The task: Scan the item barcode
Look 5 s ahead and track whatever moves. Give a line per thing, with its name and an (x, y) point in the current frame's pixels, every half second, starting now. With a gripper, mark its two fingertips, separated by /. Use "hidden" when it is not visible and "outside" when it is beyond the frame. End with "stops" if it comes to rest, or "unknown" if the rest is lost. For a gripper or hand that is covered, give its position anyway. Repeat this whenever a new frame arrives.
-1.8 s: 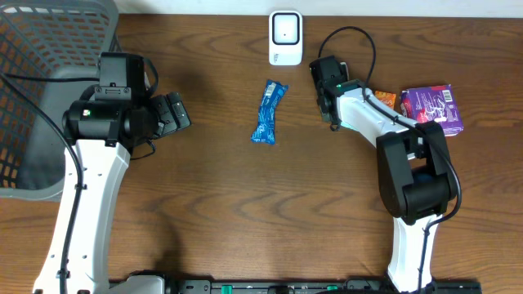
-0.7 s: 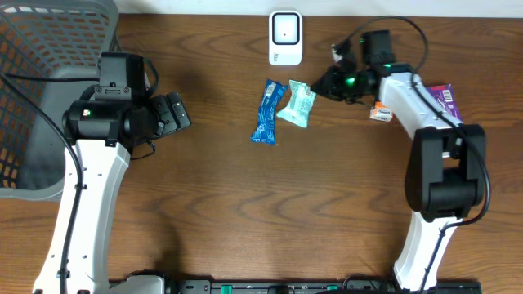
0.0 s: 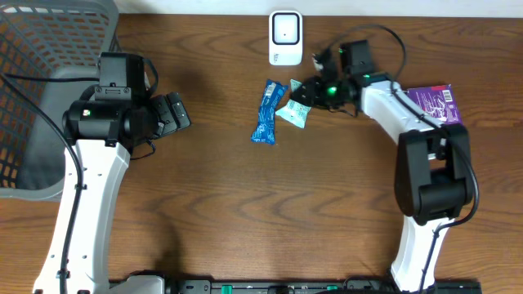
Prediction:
mint green packet: (297, 104) (296, 105) hidden hidden hidden hidden (312, 104) (317, 100) (317, 109) stops
right gripper: (291, 95)/(296, 101) (278, 108)/(299, 106) (287, 113)/(305, 109) (293, 116)/(308, 110) (288, 114)/(304, 109) (288, 114)/(306, 110) (297, 103)/(314, 102) (323, 94)/(325, 98) (324, 115)/(328, 120) (343, 89)/(348, 96) (316, 100)/(315, 114)

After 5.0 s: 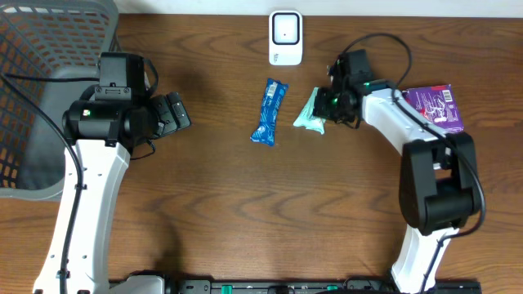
blue Oreo pack: (268, 113) (268, 113) (268, 113) (268, 113) (268, 113) (268, 113) (268, 113) (280, 114) (294, 115) (308, 115) (317, 112)
mint green packet: (317, 109) (321, 109) (324, 109) (326, 109) (340, 108) (356, 107) stops
right gripper: (316, 100)/(315, 114) (335, 101)/(335, 115) (333, 102)/(333, 117) (326, 104)/(325, 118) (332, 105)/(331, 119) (328, 102)/(326, 115) (294, 96)/(293, 109) (289, 101)/(294, 110) (292, 108)/(304, 112) (297, 114)/(313, 112) (305, 113)/(319, 106)

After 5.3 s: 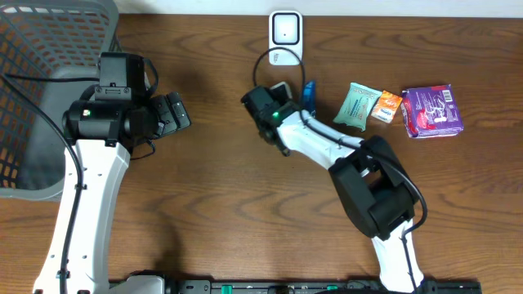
right gripper: (293, 118)/(306, 110) (286, 106)/(297, 103) (301, 95)/(302, 110) (299, 102)/(305, 111) (303, 105)/(318, 106) (300, 109)/(319, 108) (298, 110)/(319, 109) (301, 106)/(318, 109) (308, 97)/(313, 110) (370, 77)/(369, 93) (427, 77)/(421, 93)

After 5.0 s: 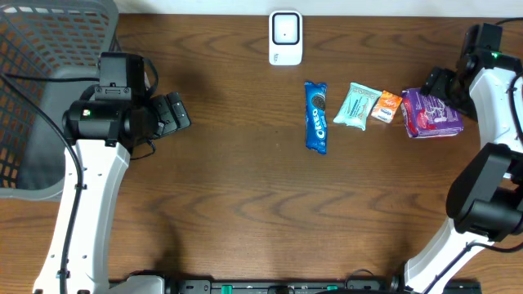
blue Oreo pack: (315, 117) (315, 117) (302, 119) stops
mint green packet: (356, 106) (356, 105) (326, 104) (318, 104) stops
small orange packet: (387, 106) (381, 107) (349, 99) (339, 97) (338, 97) (338, 97) (340, 97) (341, 97) (341, 97) hidden (341, 97)
purple and pink package: (431, 110) (423, 109) (386, 101) (374, 99) (375, 99) (375, 99) (376, 101) (409, 100) (455, 93) (404, 104) (382, 113)
right gripper: (428, 77)/(422, 92) (408, 87)/(403, 102) (364, 88)/(362, 103) (352, 89)/(350, 105) (362, 82)/(360, 100) (381, 88)/(377, 105) (390, 103)/(386, 112) (413, 101)/(414, 109) (439, 88)/(443, 96) (382, 98)/(385, 108) (369, 89)/(374, 102)

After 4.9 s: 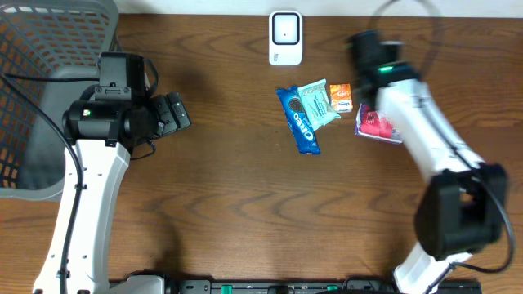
purple and pink package: (382, 113) (382, 113) (375, 103) (358, 64) (328, 21) (298, 19) (313, 25) (385, 45) (481, 85) (501, 122) (501, 129)
right gripper: (365, 88)/(372, 101) (396, 95)/(390, 109) (388, 104)/(386, 112) (367, 72)/(370, 78) (337, 29)/(337, 41) (304, 31)/(303, 40) (319, 34)/(318, 42) (390, 47)/(392, 55) (480, 79)/(485, 90) (497, 83)/(510, 103) (423, 66)/(423, 78)

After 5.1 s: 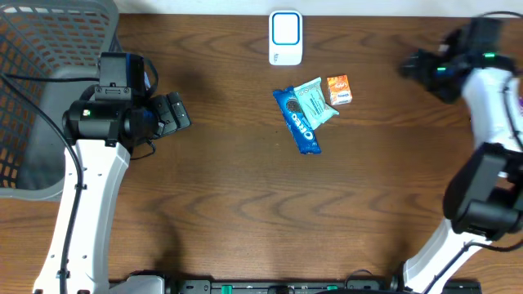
small orange packet: (339, 90) (339, 90) (339, 90) (333, 93) (355, 76) (347, 79) (334, 81) (321, 73) (314, 68) (305, 62) (295, 52)
right gripper: (404, 62)/(400, 72) (354, 68)/(350, 82) (341, 81)/(338, 90) (333, 88)/(335, 93) (356, 73)/(359, 76) (348, 75)/(350, 79) (334, 76)/(336, 80) (321, 69)/(322, 72) (314, 63)/(315, 67) (306, 57)/(307, 61) (296, 47)/(298, 51)

